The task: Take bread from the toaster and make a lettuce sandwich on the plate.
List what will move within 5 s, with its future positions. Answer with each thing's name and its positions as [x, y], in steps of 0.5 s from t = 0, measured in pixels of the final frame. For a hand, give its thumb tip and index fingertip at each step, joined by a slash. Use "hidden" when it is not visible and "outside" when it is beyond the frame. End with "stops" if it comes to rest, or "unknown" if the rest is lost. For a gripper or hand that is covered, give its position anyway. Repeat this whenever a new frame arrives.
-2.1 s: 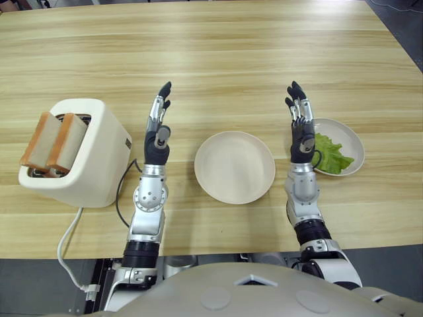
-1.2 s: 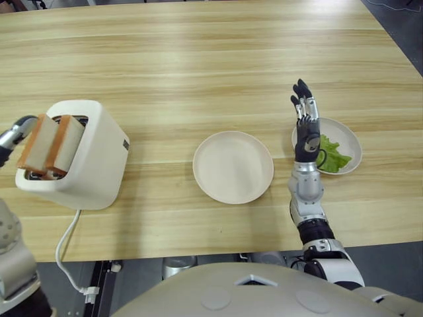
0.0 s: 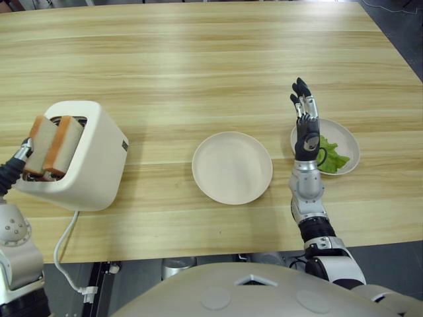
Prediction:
white bread slice: [42, 149] [42, 149] [47, 142] [22, 91] [83, 75] [231, 147] [233, 165] [238, 165] stops
green lettuce leaf: [326, 154] [326, 154] [326, 154] [327, 153] [328, 151] [327, 151] [327, 151] [328, 150] [332, 149] [320, 142] [289, 120]
small glossy beige dish: [325, 147] [325, 147] [326, 147] [328, 147] [330, 147] [330, 145] [330, 145] [332, 145] [341, 146] [336, 145] [336, 146]
left robot hand: [30, 139]/[0, 125] [36, 153]/[22, 141] [42, 142]/[32, 132] [22, 116]/[9, 103] outside [229, 126]/[230, 119] [231, 143]/[230, 136] [228, 123]/[223, 110] [211, 103]/[200, 80] [208, 107]/[195, 83] [192, 109]/[177, 79]
right robot hand: [313, 138]/[299, 78] [313, 138]/[299, 78] [309, 138]/[296, 80] [317, 134]/[307, 75] [334, 135]/[343, 83] [339, 144]/[369, 113] [324, 152]/[349, 122] [319, 157]/[337, 131] [330, 158]/[335, 142] [327, 143]/[328, 133] [297, 125]/[295, 113]

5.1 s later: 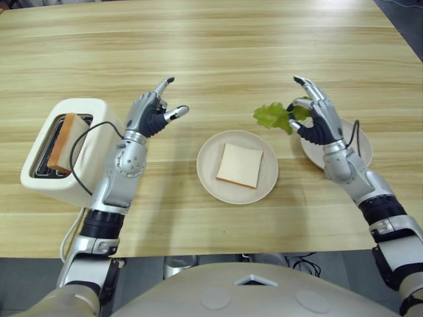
white bread slice: [73, 147] [72, 146] [72, 145] [72, 145] [71, 143] [66, 132] [61, 122] [70, 100] [143, 63] [231, 132] [240, 149]
green lettuce leaf: [283, 115] [256, 145] [236, 169] [239, 168] [236, 168] [237, 168] [237, 168] [239, 168] stops
left robot hand: [188, 109]/[174, 79] [116, 95]/[81, 52] [54, 86]/[5, 35] [49, 96]/[8, 54] [60, 105]/[22, 70] [57, 106]/[26, 79] [54, 107]/[29, 87] [63, 95]/[44, 78] [137, 55]/[121, 30] [233, 117]/[231, 103] [242, 134]/[241, 122]
right robot hand: [291, 121]/[289, 109] [263, 145]/[260, 135] [241, 163]/[237, 155] [240, 158]/[235, 142] [238, 150]/[230, 121] [242, 144]/[235, 115] [246, 138]/[240, 108] [254, 131]/[249, 98] [280, 128]/[275, 81] [310, 158]/[297, 97] [288, 177]/[267, 125]

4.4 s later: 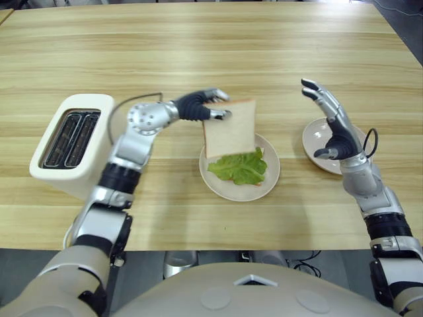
white bread slice: [242, 164] [244, 165] [245, 165] [246, 166] [246, 166] [246, 165] [247, 165] [249, 165] [240, 157] [228, 118] [237, 110]
white bread slice: [229, 128] [238, 146] [246, 158] [252, 160] [252, 158] [252, 156] [253, 155] [254, 156] [244, 149] [231, 111] [239, 104]
green lettuce leaf: [239, 167] [241, 168] [242, 168] [243, 169] [242, 168] [241, 167] [242, 167] [243, 167] [235, 160] [223, 120] [230, 113]
large beige plate: [240, 165] [242, 166] [244, 166] [245, 167] [245, 165] [245, 163] [246, 163] [247, 163] [237, 155] [225, 115] [234, 108]
small glossy beige dish: [338, 146] [341, 148] [344, 150] [346, 151] [346, 151] [347, 151] [348, 152] [350, 153] [342, 151] [329, 142] [340, 147]
left robot hand: [231, 114]/[229, 99] [240, 130]/[239, 118] [248, 142]/[247, 132] [254, 146]/[252, 135] [247, 113]/[240, 84] [239, 81]/[229, 33] [217, 101]/[206, 51] [221, 212]/[230, 207] [222, 213]/[230, 205] [214, 153]/[218, 143] [213, 144]/[209, 119]
right robot hand: [315, 155]/[303, 91] [293, 174]/[273, 119] [275, 191]/[250, 145] [264, 205]/[237, 166] [264, 196]/[238, 161] [264, 187]/[239, 156] [275, 165]/[270, 153] [287, 211]/[284, 209] [276, 193]/[270, 191] [247, 158]/[243, 155] [251, 148]/[247, 144]

